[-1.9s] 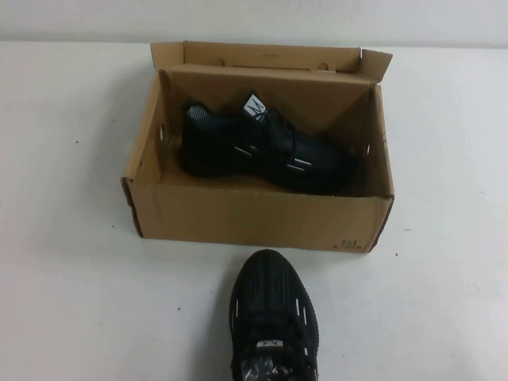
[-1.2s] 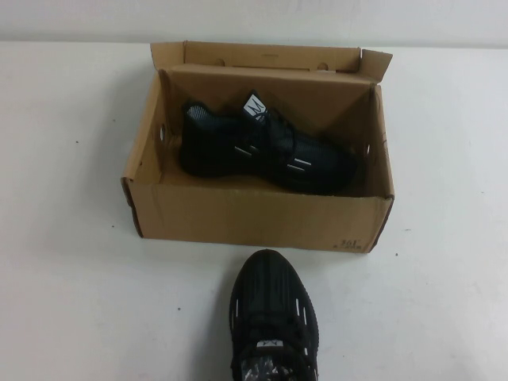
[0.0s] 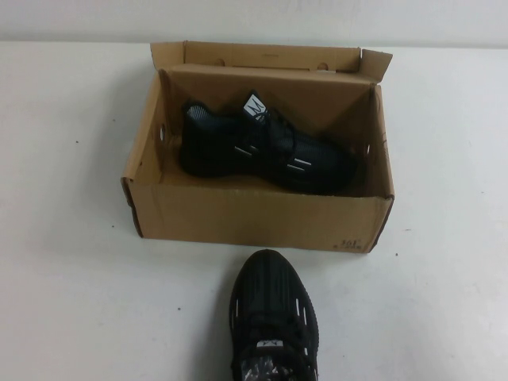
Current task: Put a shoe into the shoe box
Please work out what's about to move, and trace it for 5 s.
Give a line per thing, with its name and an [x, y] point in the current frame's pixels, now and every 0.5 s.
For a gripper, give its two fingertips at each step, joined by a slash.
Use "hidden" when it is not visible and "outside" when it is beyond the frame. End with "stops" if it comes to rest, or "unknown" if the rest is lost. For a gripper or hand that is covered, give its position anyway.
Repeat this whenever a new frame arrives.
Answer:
black sneaker with white stripes: [274, 327] [274, 327] [274, 327] [274, 327] [274, 327] [274, 327] [274, 327] [274, 327] [266, 318] [258, 309] [250, 300]
robot's left gripper: outside outside outside outside outside [17, 280]/[17, 280] [48, 301]/[48, 301] [45, 292]/[45, 292] [45, 292]/[45, 292] [45, 291]/[45, 291] [68, 315]/[68, 315]
robot's right gripper: outside outside outside outside [465, 225]/[465, 225] [385, 291]/[385, 291] [312, 323]/[312, 323] outside outside outside [266, 310]/[268, 309]

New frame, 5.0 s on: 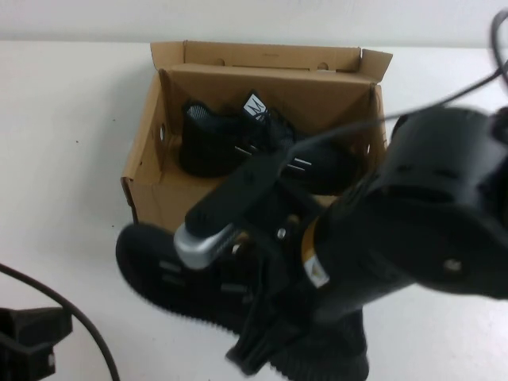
black sneaker with white stripes: [250, 300] [280, 272] [310, 244] [340, 216] [338, 222] [337, 228] [335, 232] [328, 226] [330, 226] [325, 229] [312, 228]
robot's left gripper: [68, 315]/[68, 315] [165, 360]/[165, 360] [218, 260]/[218, 260] [208, 257]/[220, 236] [212, 254]/[227, 223] [207, 219]/[223, 187] [193, 181]/[214, 147] [194, 180]/[215, 145] [237, 161]/[244, 149] [238, 159]/[243, 154] [224, 158]/[229, 153]
robot's right gripper: [266, 310]/[268, 309] [309, 224]/[310, 223] [330, 216]/[331, 215] [355, 221]/[356, 219] [349, 233]/[350, 231] [353, 235]/[354, 234] [353, 236]/[354, 235] [346, 231]/[346, 230] [346, 233]/[347, 232] [332, 257]/[344, 241] [297, 229]/[382, 215]

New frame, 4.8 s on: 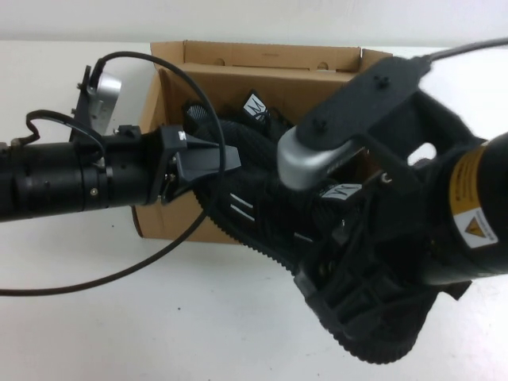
black sneaker with white stripes: [316, 232] [305, 221] [294, 211] [294, 207] [296, 206] [316, 191] [364, 157] [292, 133] [281, 147] [270, 162] [256, 164]
robot's left gripper: [231, 161]/[236, 156] [200, 147]/[205, 142] [198, 145]/[203, 141] [199, 146]/[205, 141] [203, 144]/[212, 136] [174, 169]/[196, 158] [107, 157]/[109, 157] [29, 138]/[29, 138] outside stops
robot's right gripper: [308, 284]/[373, 235] [315, 151]/[397, 184] [301, 123]/[346, 187] [254, 126]/[292, 185] [267, 168]/[269, 169] [296, 135]/[297, 136] [344, 108]/[345, 110] [278, 89]/[279, 90] [259, 110]/[260, 110] [249, 143]/[250, 143] [226, 131]/[247, 143]

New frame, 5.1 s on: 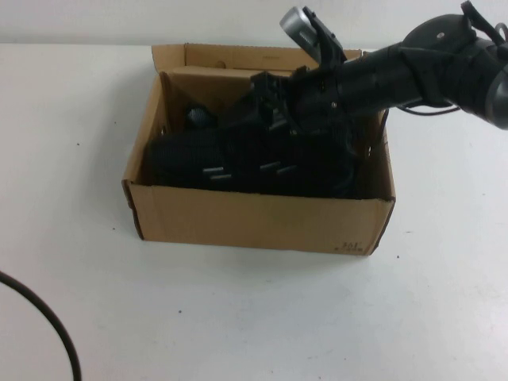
black sneaker with white stripes: [252, 163] [264, 167] [263, 175] [267, 178] [271, 181] stops
brown cardboard shoe box: [263, 150] [263, 150] [263, 150] [267, 149] [271, 148] stops
robot's left gripper: outside outside outside outside outside outside outside [29, 222]/[29, 222] [32, 221]/[32, 221] [22, 201]/[22, 201] [11, 206]/[11, 206]
robot's right gripper: [220, 118]/[243, 132] [229, 122]/[254, 141] [229, 163]/[259, 174] [266, 182]/[298, 188] [277, 160]/[310, 163] [296, 84]/[307, 85] outside outside outside outside outside

